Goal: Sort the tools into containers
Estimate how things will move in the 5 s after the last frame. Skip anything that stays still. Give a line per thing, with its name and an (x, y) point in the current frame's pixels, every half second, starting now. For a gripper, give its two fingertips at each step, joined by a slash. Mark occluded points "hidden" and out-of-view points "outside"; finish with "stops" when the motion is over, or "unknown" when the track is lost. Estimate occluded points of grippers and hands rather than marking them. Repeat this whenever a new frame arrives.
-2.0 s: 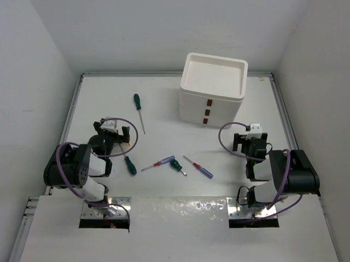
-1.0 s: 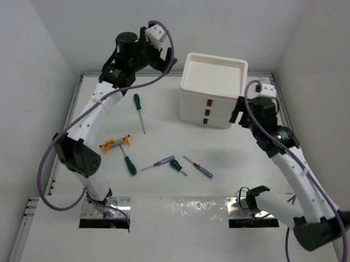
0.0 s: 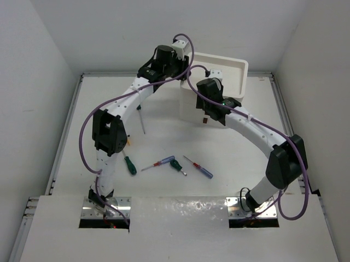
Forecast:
robot's right gripper: (203, 100)/(212, 101) (209, 100)/(211, 100) (210, 102)/(210, 102) (208, 110)/(214, 111) (200, 101)/(208, 102) (205, 101)/(211, 102) (207, 98)/(208, 98) (207, 98)/(207, 98) (205, 103)/(205, 103) (203, 120)/(203, 120) (194, 133)/(210, 126)

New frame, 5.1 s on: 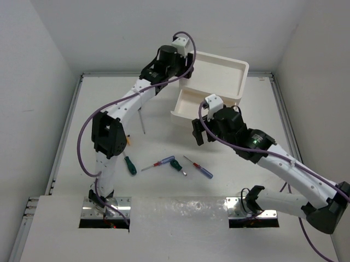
long green screwdriver: (139, 111) (139, 111) (139, 111) (140, 109) (146, 96) (175, 43) (208, 100) (210, 106) (212, 103) stops
robot's left gripper: (182, 65)/(193, 69) (138, 43)/(157, 43) (134, 99)/(150, 98) (140, 105)/(143, 104) (143, 87)/(146, 87) (188, 39)/(190, 43) (215, 102)/(216, 106) (218, 107)/(218, 110) (220, 101)/(221, 105) (225, 97)/(226, 101) (216, 92)/(217, 102)
robot's right gripper: (193, 132)/(211, 122) (197, 117)/(218, 106) (202, 122)/(224, 112) (204, 125)/(226, 118) (214, 112)/(239, 106) (236, 98)/(265, 96) (258, 97)/(288, 100) (243, 102)/(272, 102) (243, 105)/(271, 105) (238, 106)/(266, 105) (238, 107)/(266, 105)

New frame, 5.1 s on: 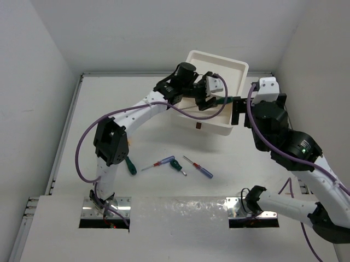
long green screwdriver: (210, 103) (209, 107) (209, 107) (209, 107) (204, 104) (201, 103) (201, 104) (202, 105) (201, 102) (198, 106) (197, 108)
robot's left gripper: (215, 90)/(217, 105) (215, 71)/(219, 88) (183, 59)/(195, 68) (171, 72)/(184, 79) (175, 72)/(188, 80) (174, 66)/(187, 74) (163, 61)/(178, 67) (165, 67)/(179, 73) (165, 66)/(179, 71) (166, 66)/(180, 71) (164, 49)/(180, 55)
robot's right gripper: (237, 106)/(265, 104) (236, 106)/(258, 102) (237, 100)/(249, 101) (225, 102)/(233, 102) (222, 100)/(224, 100) (215, 95)/(224, 88) (203, 109)/(208, 100) (214, 110)/(217, 105) (209, 109)/(214, 104) (201, 116)/(210, 110) (200, 103)/(215, 92)

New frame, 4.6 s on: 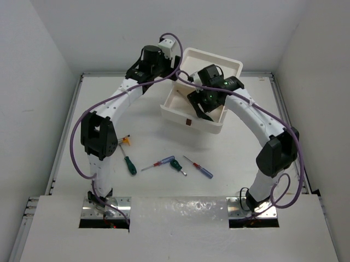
stubby green screwdriver: (178, 167) (178, 167) (178, 167) (180, 165) (182, 165) hidden hidden (191, 115) stops
blue and red screwdriver: (159, 163) (159, 163) (159, 163) (159, 163) (156, 160) (152, 158) stops
robot's left gripper: (166, 66)/(180, 71) (156, 32)/(174, 38) (48, 68)/(69, 66) (69, 97)/(86, 94) (75, 98)/(91, 96) (107, 108)/(118, 116) (131, 128)/(131, 144) (136, 150)/(125, 165) (132, 167)/(123, 176) (138, 168)/(134, 172) (153, 151)/(150, 156)
robot's right gripper: (199, 115)/(211, 107) (202, 99)/(218, 88) (169, 166)/(175, 149) (175, 173)/(182, 161) (180, 167)/(182, 164) (169, 154)/(170, 150) (192, 108)/(194, 105) (193, 109)/(205, 95) (202, 112)/(216, 96) (204, 118)/(218, 103) (205, 118)/(220, 104)

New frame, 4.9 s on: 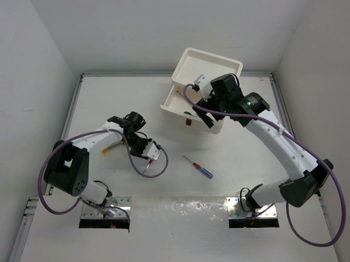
medium green screwdriver: hidden hidden hidden (199, 104) (195, 110) (195, 110) (195, 110) (195, 110) (195, 110) (196, 109) (198, 107)
robot's left gripper: (150, 154)/(147, 159) (159, 139)/(157, 144) (195, 86)/(195, 94) (205, 105)/(205, 112) (205, 94)/(206, 109) (163, 35)/(177, 46) (171, 58)/(185, 68) (173, 67)/(181, 71) (178, 69)/(182, 71) stops
robot's right gripper: (205, 118)/(220, 104) (206, 113)/(223, 100) (218, 100)/(241, 93) (232, 101)/(256, 96) (230, 102)/(252, 97) (219, 110)/(226, 107) (199, 131)/(199, 131) (197, 119)/(198, 119) (196, 116)/(196, 116) (189, 127)/(190, 127) (193, 125)/(193, 125)

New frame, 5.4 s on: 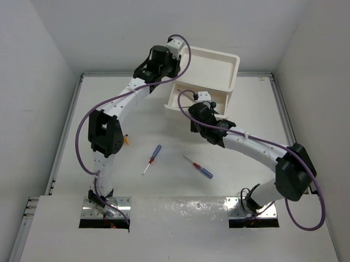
white drawer cabinet: (203, 86) (202, 84) (203, 83) (204, 83) (206, 84) (207, 85) (207, 85) (207, 85) (207, 84) (208, 88) (209, 94)
long green screwdriver: (200, 104) (200, 100) (201, 97) (202, 95) hidden hidden hidden hidden hidden hidden hidden
medium green screwdriver: (200, 106) (199, 102) (200, 99) (200, 98) hidden hidden hidden hidden hidden hidden hidden
robot's right gripper: (195, 121)/(195, 121) (193, 116)/(199, 116) (191, 112)/(199, 113) (198, 103)/(199, 103) (202, 95)/(202, 95) (202, 109)/(208, 110) (196, 107)/(201, 107) (198, 106)/(203, 107) (202, 106)/(202, 106) (197, 114)/(198, 114) (191, 131)/(192, 130)

